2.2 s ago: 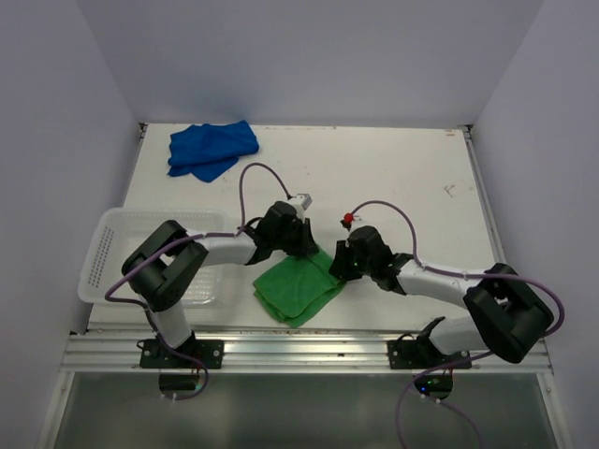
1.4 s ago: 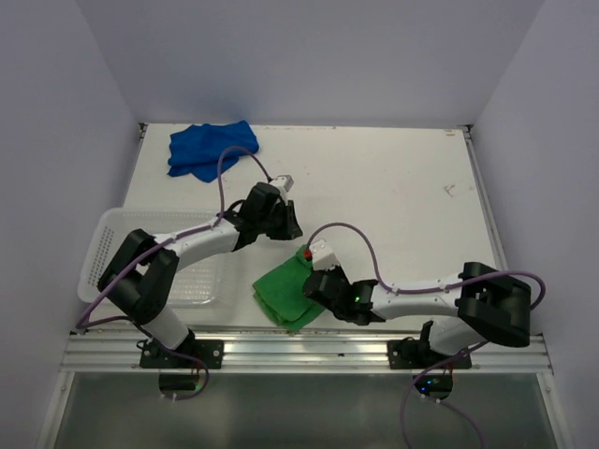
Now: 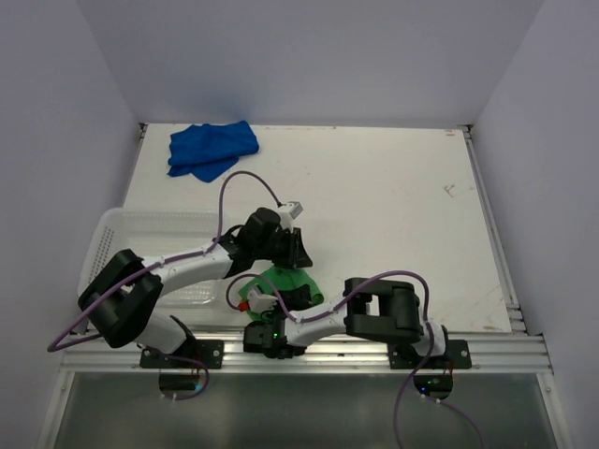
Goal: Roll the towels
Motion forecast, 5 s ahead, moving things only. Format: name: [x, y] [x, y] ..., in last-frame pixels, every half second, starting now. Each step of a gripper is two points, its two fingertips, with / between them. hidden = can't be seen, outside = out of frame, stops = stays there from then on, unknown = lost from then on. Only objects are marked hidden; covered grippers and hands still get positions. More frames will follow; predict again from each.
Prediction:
robot's left gripper: [307, 262]/[311, 263] [303, 273]/[307, 274] [304, 274]/[308, 275] [305, 273]/[309, 274] [305, 274]/[309, 274] [303, 275]/[307, 276] [301, 277]/[305, 277] [298, 276]/[302, 276] [298, 256]/[303, 257] [294, 250]/[300, 250] [294, 248]/[300, 248]
robot's right gripper: [303, 288]/[305, 285] [303, 288]/[305, 285] [304, 291]/[309, 284] [302, 289]/[316, 279] [315, 278]/[330, 273] [306, 285]/[319, 281] [301, 288]/[308, 287] [303, 288]/[306, 287] [314, 286]/[317, 285] stops

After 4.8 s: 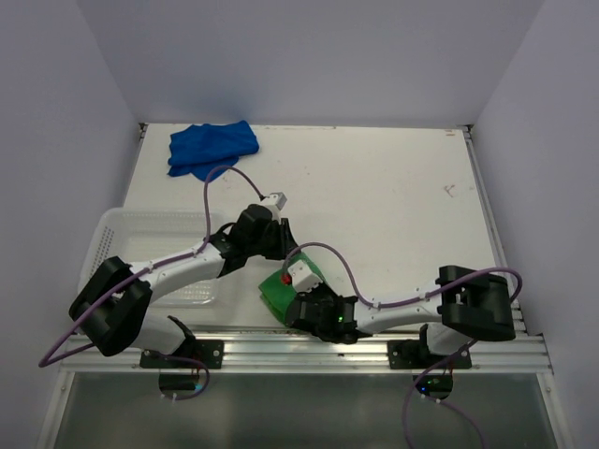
robot's left gripper: [293, 249]/[299, 250] [301, 249]/[307, 249] [301, 273]/[307, 274] [299, 275]/[304, 276] [300, 274]/[306, 275] [299, 274]/[305, 275] [298, 275]/[303, 276] [295, 276]/[301, 277] [286, 258]/[296, 259] [280, 255]/[292, 256] [280, 254]/[292, 255]
robot's right gripper: [318, 285]/[321, 283] [308, 290]/[310, 288] [305, 290]/[308, 288] [305, 292]/[308, 287] [301, 289]/[312, 281] [316, 276]/[333, 271] [304, 293]/[320, 288] [307, 294]/[313, 292] [312, 287]/[317, 285] [306, 293]/[311, 289] [297, 298]/[302, 294]

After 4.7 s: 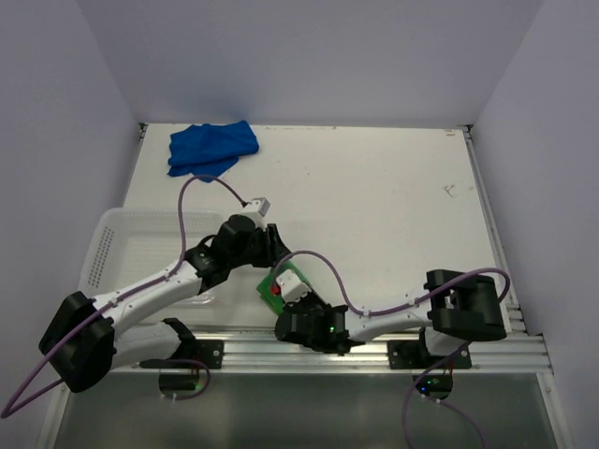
robot's left gripper: [279, 253]/[291, 254] [281, 260]/[292, 261] [281, 272]/[292, 272] [281, 271]/[292, 271] [281, 271]/[292, 272] [280, 272]/[291, 272] [277, 266]/[291, 266] [272, 263]/[287, 263] [271, 265]/[286, 266] [270, 278]/[284, 278] [268, 281]/[282, 281]
robot's right gripper: [303, 295]/[308, 290] [297, 299]/[301, 295] [296, 300]/[301, 295] [291, 296]/[307, 286] [298, 295]/[315, 289] [296, 301]/[304, 297] [300, 298]/[304, 296] [297, 300]/[300, 297] [289, 308]/[292, 305] [288, 310]/[293, 305] [288, 304]/[304, 292]

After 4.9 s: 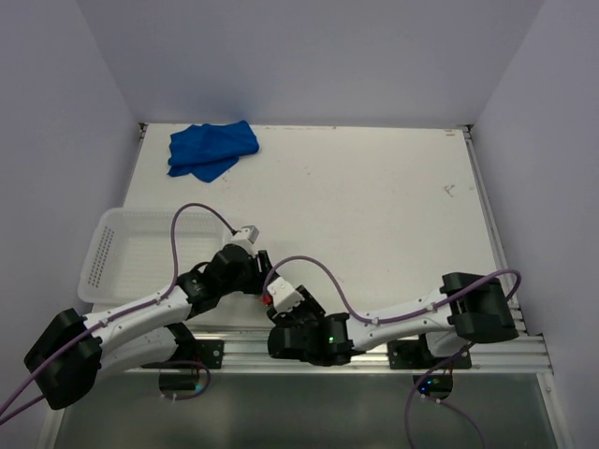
green towel: hidden hidden [284, 304] [284, 303] [287, 292] hidden hidden [282, 288] [283, 285] [282, 273] [250, 252]
robot's left gripper: [268, 281]/[282, 281] [268, 281]/[282, 281] [267, 283]/[281, 282] [261, 278]/[286, 276] [252, 273]/[283, 269] [256, 280]/[286, 273] [259, 290]/[289, 283] [266, 292]/[286, 288] [273, 291]/[284, 289] [275, 277]/[287, 276] [255, 236]/[268, 235]
robot's right gripper: [287, 307]/[301, 295] [287, 303]/[309, 291] [281, 316]/[298, 307] [285, 313]/[294, 307] [289, 301]/[298, 295] [280, 297]/[289, 291] [275, 297]/[284, 291] [273, 299]/[282, 293] [269, 301]/[285, 290] [283, 300]/[307, 286] [310, 299]/[336, 285]

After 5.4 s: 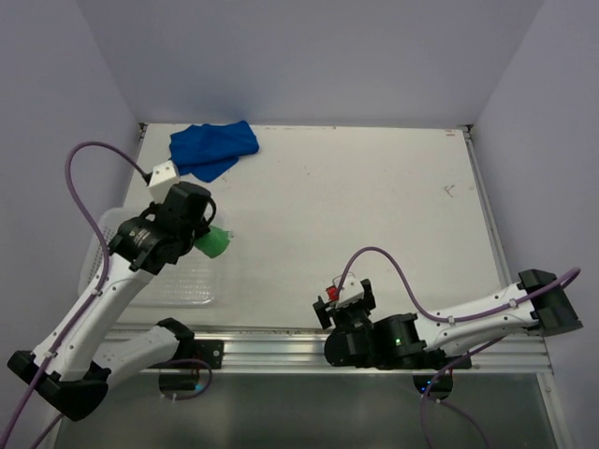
green towel: [196, 233] [181, 241] [178, 240] [181, 244] stops
robot's left gripper: [186, 225]/[199, 219] [171, 239]/[181, 231] [175, 243]/[183, 234] [181, 252]/[189, 241] [180, 251]/[192, 235] [177, 250]/[192, 232] [177, 254]/[195, 231] [173, 250]/[194, 227] [172, 248]/[193, 225] [155, 208]/[178, 185] [182, 128]/[210, 115]
robot's right gripper: [319, 296]/[347, 282] [322, 296]/[349, 282] [321, 298]/[348, 283] [323, 296]/[350, 282] [323, 296]/[351, 282] [323, 296]/[351, 282] [324, 296]/[351, 282] [324, 297]/[351, 284] [323, 297]/[351, 284] [326, 290]/[353, 280] [328, 275]/[355, 269]

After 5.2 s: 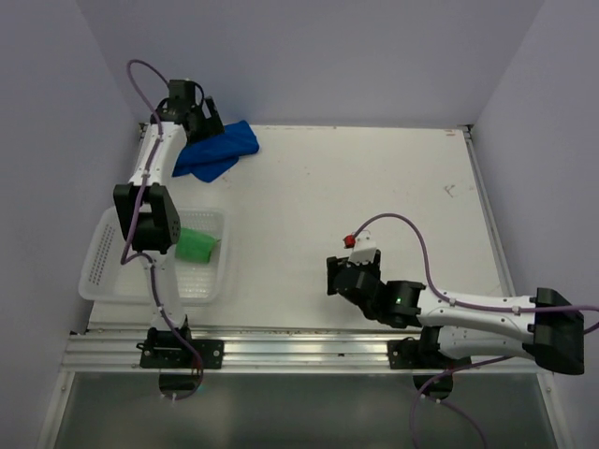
blue towel: [212, 150] [212, 150] [212, 150] [213, 150] [218, 156] [244, 180] [284, 212] [318, 237] [328, 234] stops
robot's left gripper: [193, 143]/[220, 133] [199, 164]/[224, 155] [203, 165]/[226, 158] [214, 161]/[216, 160] [217, 153]/[217, 153] [259, 150]/[259, 150] [312, 190]/[312, 190] [350, 225]/[350, 225] [366, 220]/[382, 229] [284, 213]/[307, 213] [251, 232]/[271, 228]
robot's right gripper: [329, 272]/[356, 267] [330, 268]/[356, 264] [327, 270]/[353, 266] [326, 270]/[351, 266] [326, 268]/[350, 263] [333, 262]/[357, 258] [346, 248]/[371, 247] [374, 245]/[397, 247] [386, 247]/[408, 251] [380, 252]/[400, 255] [374, 254]/[393, 256]

